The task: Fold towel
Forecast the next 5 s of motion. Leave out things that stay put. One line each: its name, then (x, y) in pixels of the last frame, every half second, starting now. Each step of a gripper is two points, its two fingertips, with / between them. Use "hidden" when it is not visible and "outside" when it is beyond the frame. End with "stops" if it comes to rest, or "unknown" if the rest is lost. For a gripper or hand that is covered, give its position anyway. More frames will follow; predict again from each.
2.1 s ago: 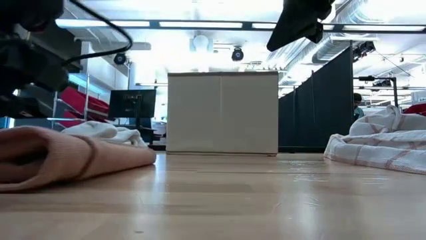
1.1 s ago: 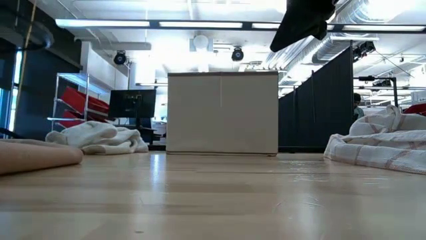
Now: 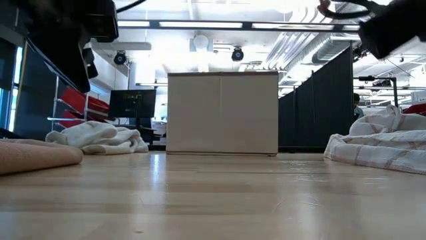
white checkered towel: (382, 142) (361, 128) (340, 114) (306, 97) (273, 109) (270, 108) (283, 85) (278, 97) (266, 102) (272, 161) (274, 176)
robot's left gripper: (86, 91)/(86, 91) (89, 95)/(89, 95) (90, 95)/(90, 95) (102, 97)/(102, 97) (107, 98)/(107, 98) (111, 94)/(111, 94) (115, 96)/(115, 96) (116, 96)/(116, 96) (116, 96)/(116, 96) (118, 97)/(118, 97) (154, 33)/(154, 33)
robot's right gripper: outside outside (345, 32)/(345, 32) outside outside outside outside outside outside outside outside/(290, 8)

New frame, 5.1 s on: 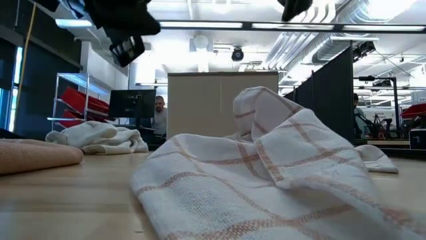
white checkered towel: (274, 176) (274, 176) (274, 175) (270, 173) (252, 183) (220, 187) (213, 181) (213, 181) (228, 187) (255, 169) (317, 138)
robot's left gripper: (159, 33)/(159, 33) (116, 76)/(116, 76) (73, 83)/(73, 83) (42, 95)/(42, 95) (94, 105)/(94, 105) (116, 103)/(116, 103) (123, 105)/(123, 105) (119, 104)/(119, 104) (116, 102)/(116, 102) (130, 65)/(130, 65) (139, 129)/(139, 126)
robot's right gripper: (296, 14)/(285, 24) (265, 87)/(255, 90) (262, 97)/(262, 97) (377, 21)/(376, 21) outside outside outside outside outside (324, 58)/(324, 58) (347, 56)/(347, 56)

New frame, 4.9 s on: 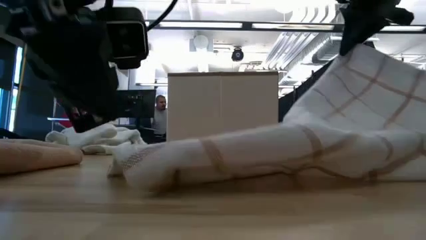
white checkered towel: (316, 137) (318, 139) (318, 139) (318, 138) (296, 118) (270, 106) (258, 126) (247, 146) (240, 157) (238, 152) (265, 119)
robot's left gripper: (120, 119)/(120, 118) (153, 109)/(149, 102) (144, 145)/(139, 141) (120, 191)/(118, 194) (96, 98)/(96, 98) (128, 17)/(128, 17) (82, 69)/(82, 69) (63, 156)/(63, 156) (83, 159)/(83, 159) (79, 159)/(79, 159) (124, 25)/(124, 25)
robot's right gripper: (342, 55)/(342, 55) (349, 56)/(349, 56) (345, 54)/(345, 54) (348, 54)/(348, 54) outside outside outside outside outside outside outside

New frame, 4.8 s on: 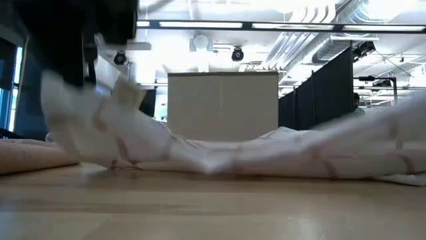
white checkered towel: (236, 143) (308, 83) (310, 86) (272, 91) (231, 107) (221, 122) (240, 128) (259, 134) (265, 143) (259, 148) (245, 132)
robot's left gripper: (81, 87)/(81, 87) outside outside outside outside outside outside outside outside (181, 52)/(181, 52) (166, 34)/(166, 34)
robot's right gripper: outside outside outside outside outside outside outside outside outside (346, 19)/(346, 19) (340, 9)/(340, 9)

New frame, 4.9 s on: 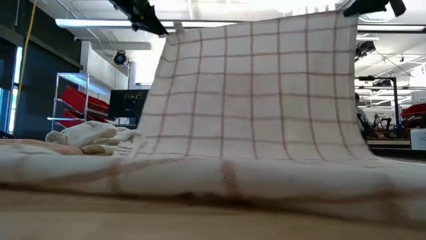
white checkered towel: (245, 132) (247, 131) (249, 132) (233, 125) (216, 139) (219, 182) (220, 191) (220, 191) (220, 194) stops
robot's left gripper: (166, 35)/(166, 35) (151, 39)/(151, 39) (119, 34)/(119, 34) (34, 20)/(34, 20) outside outside (65, 101)/(52, 82) (57, 105)/(56, 104) (25, 156)/(25, 156) (84, 148)/(84, 148) (127, 136)/(127, 136)
robot's right gripper: (343, 16)/(343, 16) (357, 25)/(357, 25) outside outside outside outside outside outside outside outside outside

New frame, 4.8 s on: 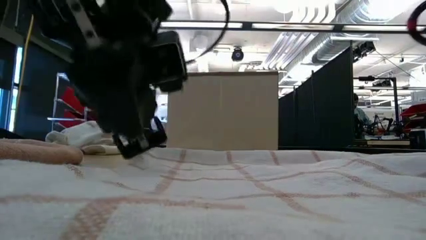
white checkered towel: (221, 195) (220, 195) (219, 194) (218, 192) (217, 191) (217, 191) (217, 191) (218, 191) (218, 191) (226, 185) (260, 146)
robot's left gripper: (137, 127)/(137, 127) (125, 175)/(125, 175) (137, 208)/(137, 208) (108, 182)/(108, 182) (158, 114)/(158, 114) (149, 121)/(149, 121) (128, 122)/(128, 122) (133, 128)/(133, 127) (170, 134)/(166, 133) (155, 157)/(153, 158) (146, 120)/(145, 120)
robot's right gripper: outside outside outside outside outside outside outside outside outside outside (366, 102)/(366, 102)

